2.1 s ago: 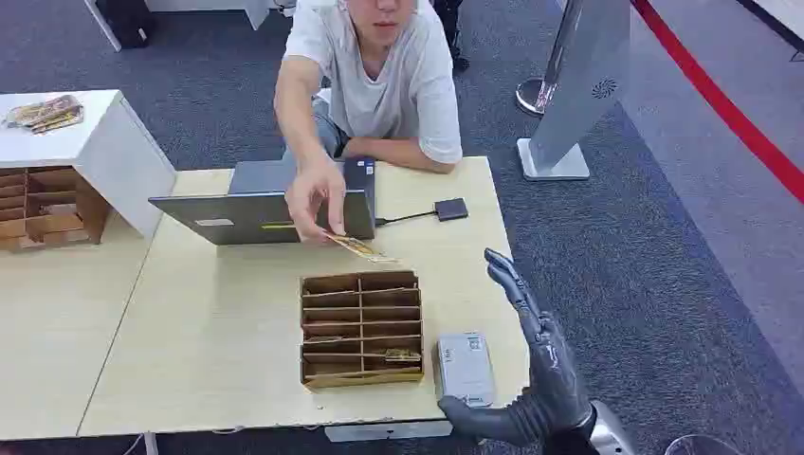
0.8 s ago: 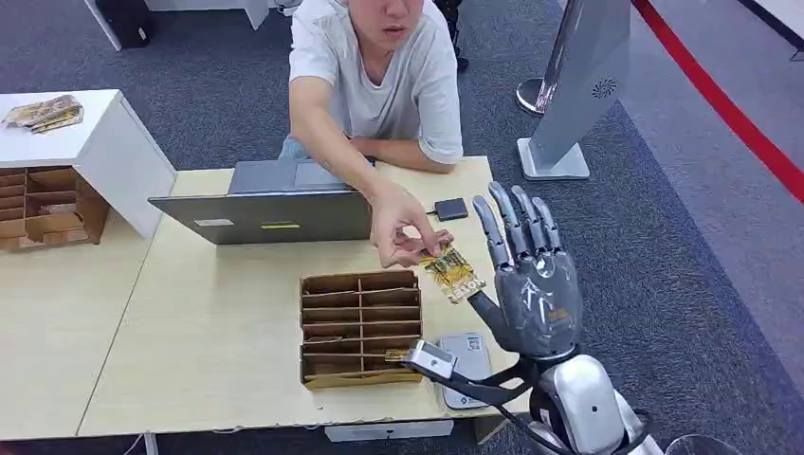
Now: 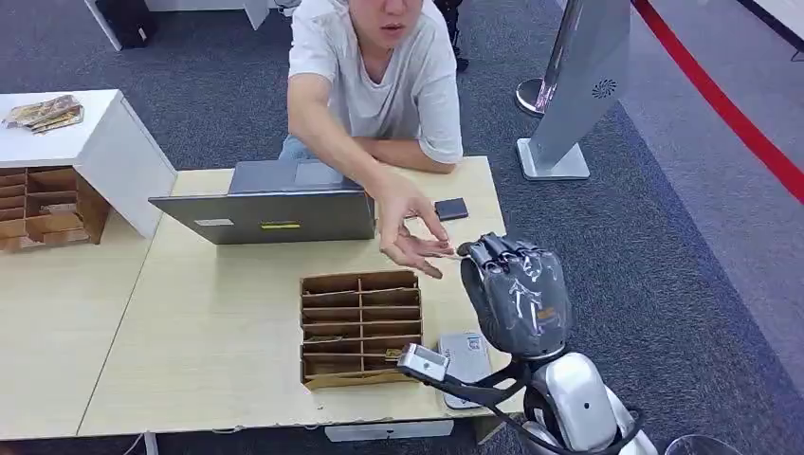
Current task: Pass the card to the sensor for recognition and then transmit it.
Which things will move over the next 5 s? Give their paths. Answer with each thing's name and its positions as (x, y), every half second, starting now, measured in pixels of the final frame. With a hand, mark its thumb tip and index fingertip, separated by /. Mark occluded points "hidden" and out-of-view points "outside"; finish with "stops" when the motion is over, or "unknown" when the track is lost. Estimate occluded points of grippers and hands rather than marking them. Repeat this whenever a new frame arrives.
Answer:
yellow printed card: (461, 258) (459, 260) (431, 295) (434, 336) (441, 361) (443, 375) (447, 376) (451, 371) (456, 366) stops
black smartphone: hidden hidden hidden hidden hidden hidden hidden hidden (398, 117) (350, 116) (318, 122)
right robot hand: (466, 261)/(462, 249) (461, 263)/(459, 250) (446, 298)/(443, 280) (453, 333)/(449, 317) (458, 359)/(457, 341) (458, 373)/(462, 354) (462, 374)/(465, 355) (466, 370)/(467, 352) (470, 365)/(469, 348) stops
human hand on the left: (437, 246)/(448, 241) (275, 98)/(280, 116) (289, 123)/(284, 133) (293, 122)/(289, 133) (297, 117)/(293, 128) (297, 118)/(293, 131) (295, 119)/(292, 131) (290, 122)/(287, 133) (284, 124)/(282, 135) (294, 120)/(301, 134) (300, 122)/(305, 136)
human hand on the right: (347, 147)/(339, 157) (349, 150)/(343, 160) (383, 148)/(386, 163) (383, 128)/(390, 141) (375, 120)/(380, 131) (381, 121)/(388, 135) (387, 122)/(393, 137) (395, 117)/(397, 134) (402, 112)/(400, 130) (361, 96)/(350, 127) (332, 95)/(316, 132)

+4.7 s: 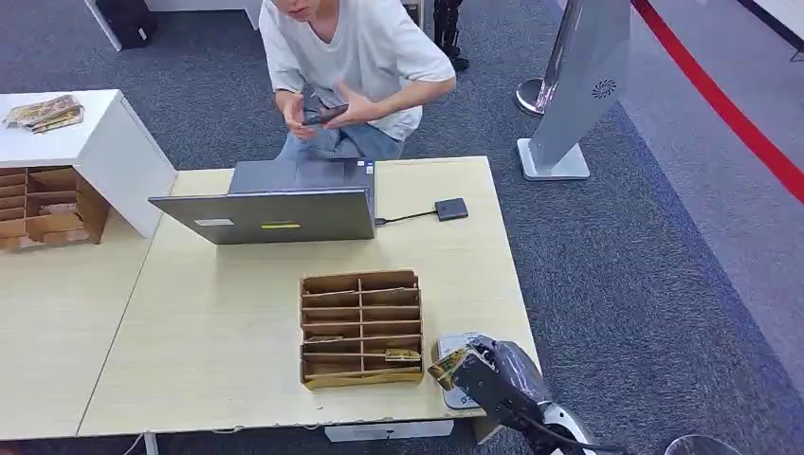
yellow printed card: (457, 366) (461, 362) (464, 358) (467, 354) (466, 356) (465, 355) (456, 347) (449, 341) (442, 334) (437, 318) (437, 288)
yellow printed card: (402, 359) (402, 359) (402, 359) (402, 359) (402, 359) (402, 359) (400, 359) (395, 359) (390, 359) stops
brown divided organizer box: (361, 329) (361, 329) (361, 329) (361, 329) (361, 329) (361, 329) (360, 329) (355, 329) (350, 329) stops
black smartphone: (325, 116) (312, 126) (299, 137) (286, 147) (287, 143) (284, 141) (283, 139) (283, 139) (284, 138) (285, 140) (276, 138)
right robot hand: (471, 365)/(470, 347) (474, 361)/(473, 344) (476, 358)/(477, 340) (479, 354)/(480, 337) (478, 355)/(479, 337) (477, 354)/(477, 336) (469, 344)/(469, 327) (463, 337)/(462, 319) (457, 330)/(456, 312) (452, 313)/(451, 298) (452, 287)/(457, 269)
human hand on the left: (300, 118)/(312, 133) (300, 124)/(301, 137) (299, 130)/(291, 142) (299, 136)/(280, 146) (291, 130)/(277, 143) (278, 128)/(265, 139) (275, 128)/(263, 138) (267, 128)/(264, 138) (259, 127)/(266, 138) (270, 124)/(268, 145) (261, 128)/(266, 152)
human hand on the right: (339, 88)/(325, 126) (327, 100)/(310, 136) (315, 112)/(294, 146) (303, 124)/(279, 156) (301, 124)/(277, 154) (301, 122)/(276, 151) (302, 122)/(275, 150) (303, 122)/(275, 150) (304, 122)/(275, 150) (299, 119)/(276, 153) (293, 112)/(271, 138)

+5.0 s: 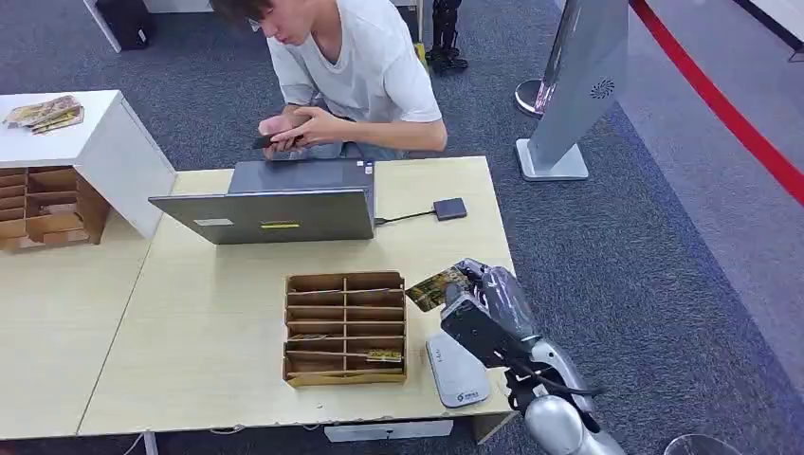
yellow printed card: (437, 288) (441, 278) (516, 260) (528, 261) (520, 261) (493, 241) (457, 227) (418, 205) (375, 171) (332, 136) (312, 123)
black smartphone: (276, 138) (284, 136) (283, 131) (276, 131) (277, 136) (279, 137) (279, 133) (275, 129) (270, 123) (265, 118) (259, 117)
right robot hand: (452, 287)/(457, 269) (457, 278)/(461, 260) (538, 264)/(539, 249) (550, 265)/(550, 250) (543, 263)/(543, 249) (513, 245)/(514, 229) (470, 233)/(474, 217) (468, 252)/(471, 215) (491, 283)/(493, 212) (515, 313)/(514, 209) (536, 307)/(523, 224)
human hand on the left: (261, 128)/(266, 152) (269, 117)/(268, 147) (266, 112)/(266, 142) (256, 119)/(264, 143) (255, 126)/(265, 150) (256, 125)/(265, 152) (255, 121)/(264, 149) (254, 117)/(262, 142) (256, 113)/(259, 133) (257, 109)/(256, 124) (242, 109)/(247, 124)
human hand on the right: (293, 112)/(271, 138) (295, 109)/(275, 143) (387, 108)/(364, 163) (480, 201)/(465, 231) (484, 224)/(464, 256) (447, 254)/(455, 277) (425, 239)/(428, 258) (405, 199)/(391, 218) (368, 164)/(354, 178) (331, 128)/(318, 139) (312, 115)/(298, 124)

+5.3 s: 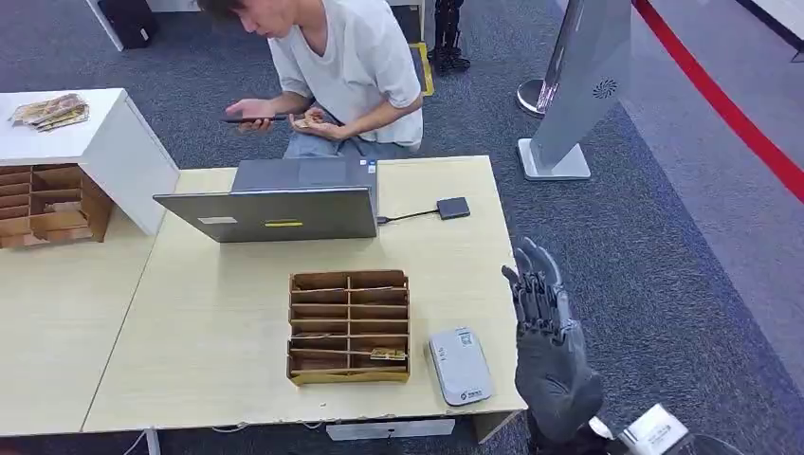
right robot hand: (549, 289)/(524, 240) (534, 317)/(513, 251) (450, 411)/(461, 278) (386, 422)/(403, 319) (399, 407)/(397, 323) (400, 401)/(397, 318) (402, 395)/(397, 313) (403, 389)/(396, 310) (399, 385)/(392, 315) (396, 381)/(388, 319) (393, 379)/(385, 323)
human hand on the left: (227, 111)/(240, 128) (243, 110)/(247, 136) (244, 110)/(248, 126) (243, 111)/(250, 124) (242, 113)/(254, 124) stops

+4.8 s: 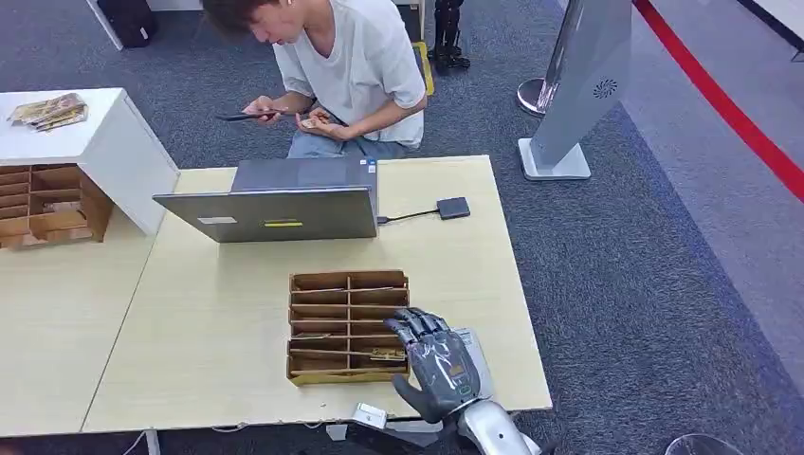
yellow printed card: (388, 358) (388, 358) (388, 358) (388, 358) (388, 358) (388, 358) (388, 358) (388, 360) (388, 361) (386, 354) (371, 329)
black smartphone: (247, 116) (249, 116) (250, 116) (250, 117) (250, 117) (250, 118) (250, 115) (250, 114) (251, 120) (249, 126) (224, 141)
right robot hand: (394, 378)/(386, 322) (392, 379)/(383, 324) (388, 380)/(380, 328) (386, 380)/(379, 334) (386, 381)/(378, 337) (386, 381)/(378, 338) (386, 378)/(380, 344) (385, 372)/(382, 352) (384, 364)/(383, 352) (382, 358)/(381, 346) (387, 342)/(384, 325)
human hand on the left: (244, 112)/(258, 122) (245, 111)/(259, 122) (246, 111)/(260, 122) (246, 110)/(260, 124) (246, 111)/(260, 123) (245, 112)/(260, 124) (249, 109)/(249, 121) (250, 108)/(244, 122) (242, 113)/(255, 129) (239, 119)/(254, 132) (211, 133)/(226, 150)

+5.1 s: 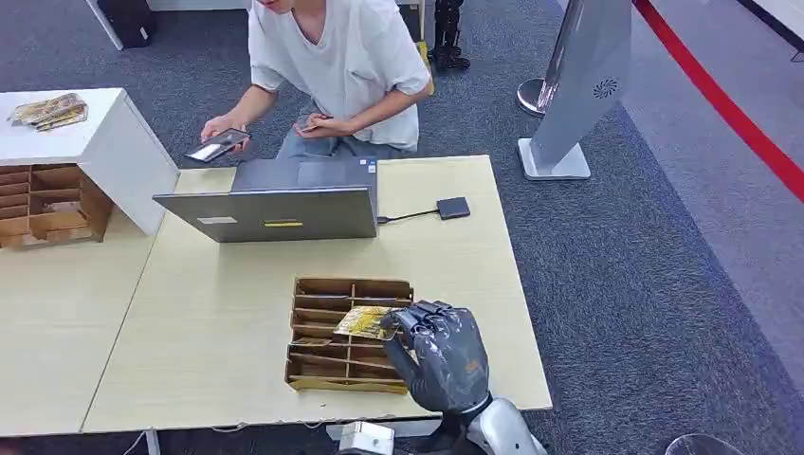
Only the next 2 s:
yellow printed card: (313, 126) (373, 126) (402, 206) (418, 222) (427, 207)
yellow printed card: (367, 323) (382, 299) (410, 232) (423, 212) (431, 205)
black smartphone: (217, 145) (199, 175) (193, 186) stops
right robot hand: (388, 338)/(384, 321) (406, 319)/(402, 302) (433, 257)/(430, 242) (448, 224)/(446, 205) (452, 220)/(451, 200)
human hand on the left: (203, 136)/(219, 155) (178, 168)/(185, 184) (210, 173)/(176, 178) (216, 171)/(175, 173) (215, 166)/(175, 167)
human hand on the right: (313, 118)/(298, 129) (381, 106)/(349, 124) (364, 195)/(374, 228) (387, 209)/(385, 230) (430, 201)/(397, 201)

